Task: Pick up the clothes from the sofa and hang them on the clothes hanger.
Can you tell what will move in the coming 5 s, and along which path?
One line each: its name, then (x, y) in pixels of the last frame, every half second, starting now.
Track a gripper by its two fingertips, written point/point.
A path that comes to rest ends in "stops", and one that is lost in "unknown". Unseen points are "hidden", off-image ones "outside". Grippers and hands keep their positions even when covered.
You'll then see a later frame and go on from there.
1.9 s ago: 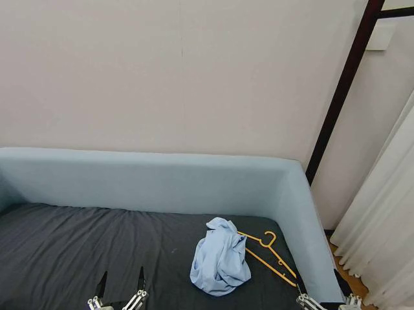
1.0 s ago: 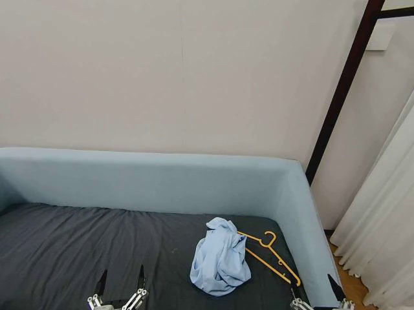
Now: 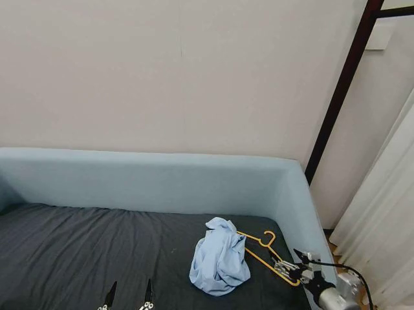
light blue shirt: (220, 258) (220, 258) (220, 258) (220, 258) (220, 258) (220, 244) (212, 220) (165, 197) (166, 235) (196, 270) (202, 269)
robot's left gripper: (116, 284)/(148, 281) (111, 288)/(142, 285) (109, 290)/(141, 286) (109, 291)/(140, 287) (109, 291)/(140, 287) (108, 291)/(139, 287) (106, 288)/(137, 283) (98, 289)/(130, 281) (100, 294)/(133, 287) (104, 297)/(136, 290) (106, 295)/(138, 289)
robot's right gripper: (294, 251)/(271, 252) (258, 242)/(239, 243) (236, 241)/(218, 242) (228, 243)/(219, 243) (224, 243)/(224, 243) (225, 227)/(225, 227) (209, 171)/(209, 171) (165, 135)/(165, 135) (204, 187)/(204, 187) (241, 261)/(241, 261) (267, 250)/(260, 253)

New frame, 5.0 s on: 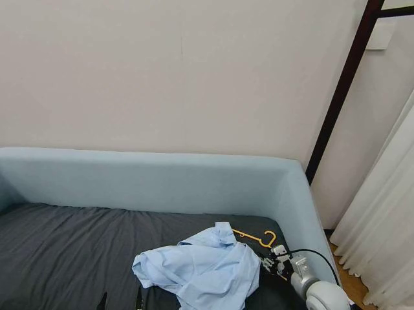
light blue shirt: (202, 269) (202, 269) (202, 269) (202, 269) (200, 266) (190, 251) (196, 259) (201, 266) stops
robot's left gripper: (106, 295)/(138, 289) (106, 300)/(138, 294) (106, 303)/(137, 296) (105, 301)/(137, 295) (105, 299)/(136, 293) (101, 299)/(132, 292) (100, 300)/(132, 293) (104, 302)/(135, 296) (105, 301)/(137, 294) (98, 309)/(131, 303) outside/(127, 306)
robot's right gripper: (267, 250)/(260, 253) (251, 250)/(232, 254) (246, 249)/(228, 251) (244, 251)/(235, 253) (238, 245)/(238, 245) (204, 179)/(204, 179) (206, 165)/(206, 165) (273, 264)/(273, 264) (281, 261)/(272, 265) (246, 256)/(228, 271) (219, 246)/(203, 261)

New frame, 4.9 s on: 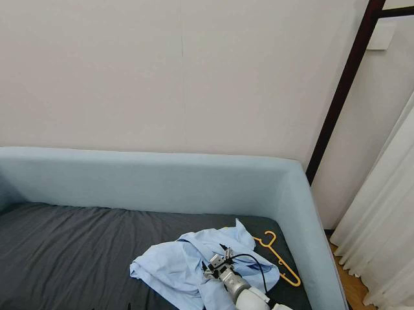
light blue shirt: (204, 267) (204, 267) (204, 267) (204, 267) (204, 267) (204, 267) (204, 267) (205, 266) (208, 259) (209, 242) (204, 231)
robot's left gripper: outside/(127, 306) outside/(126, 306) outside/(127, 304) (94, 308)/(127, 301) (97, 307)/(129, 301) (97, 307)/(129, 301) (97, 306)/(129, 300) (97, 302)/(130, 296) (89, 277)/(122, 273) (78, 229)/(109, 226) (118, 204)/(142, 214)
robot's right gripper: (220, 245)/(204, 261) (219, 248)/(204, 263) (220, 248)/(207, 263) (221, 249)/(211, 260) (221, 248)/(218, 252) (217, 250)/(216, 252) (218, 246)/(216, 247) (218, 237)/(218, 237) (218, 192)/(218, 192) (218, 159)/(218, 159) (214, 144)/(214, 144)

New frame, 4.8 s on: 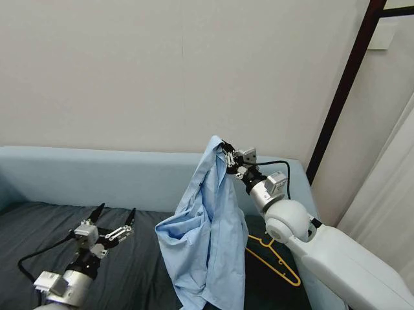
light blue shirt: (205, 231) (203, 231) (201, 231) (201, 232) (202, 232) (202, 233) (203, 234) (198, 228) (190, 204) (183, 175) (178, 160)
robot's left gripper: (100, 207)/(130, 210) (117, 201)/(138, 213) (144, 206)/(156, 223) (158, 219)/(166, 236) (170, 226)/(175, 238) (183, 235)/(186, 243) (182, 236)/(182, 237) (153, 199)/(153, 199) (119, 156)/(119, 156) (145, 109)/(145, 109) (123, 101)/(123, 101)
robot's right gripper: (222, 142)/(222, 142) (203, 136)/(203, 136) (212, 140)/(212, 140) (214, 143)/(214, 143) (216, 147)/(216, 147) (216, 146)/(216, 146) (221, 149)/(220, 149) (234, 158)/(234, 159) (227, 132)/(227, 132) (239, 106)/(239, 106) (229, 102)/(229, 102)

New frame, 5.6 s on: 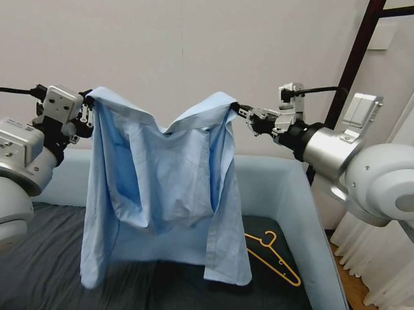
light blue shirt: (166, 186) (174, 219) (181, 252) (187, 261) (191, 263) stops
orange clothes hanger: (263, 254) (263, 254) (263, 254) (263, 254) (263, 254) (263, 254) (263, 254) (263, 254) (262, 254) (261, 248) (259, 232)
robot's left gripper: (92, 94)/(92, 94) (110, 147)/(110, 147) (139, 173)/(139, 173) (154, 210)/(154, 210) (165, 214)/(165, 214) (165, 217)/(165, 217) (165, 217)/(165, 217) (167, 217)/(167, 217) (168, 217)/(168, 217) (165, 218)/(165, 218) (160, 220)/(160, 220)
robot's right gripper: (236, 107)/(235, 107) (224, 150)/(224, 150) (228, 182)/(228, 182) (224, 216)/(224, 216) (229, 221)/(229, 221) (254, 218)/(243, 219) (278, 243)/(261, 246) (281, 249)/(267, 250) (277, 252)/(272, 253) (272, 252)/(271, 252) (271, 231)/(270, 231)

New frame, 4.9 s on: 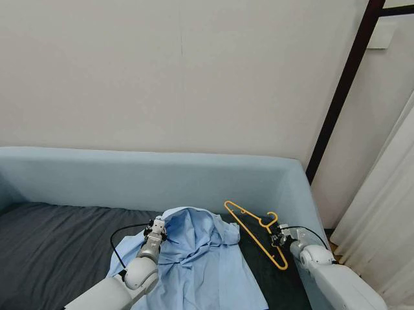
light blue shirt: (190, 265) (190, 265) (190, 265) (190, 265) (190, 266) (189, 265) (187, 261) (184, 257) (185, 254) (185, 255) (184, 257)
orange clothes hanger: (259, 232) (257, 231) (254, 229) (240, 231) (223, 233) (209, 230) (201, 217) (197, 207) (201, 202) stops
robot's left gripper: (161, 220)/(161, 220) (161, 219)/(161, 219) (159, 212)/(159, 212) (164, 211)/(164, 211) (168, 218)/(168, 218) (174, 214)/(174, 214) (180, 206)/(180, 206) (175, 222)/(175, 222) (160, 231)/(172, 235) (149, 185)/(173, 202) (147, 174)/(160, 196)
robot's right gripper: (271, 236)/(270, 236) (275, 208)/(274, 208) (273, 221)/(272, 222) (250, 246)/(249, 247) (237, 245)/(236, 246) (227, 224)/(226, 225) (215, 208)/(214, 209) (212, 203)/(211, 204) (213, 191)/(212, 192) (225, 198)/(224, 199) (214, 193)/(213, 194)

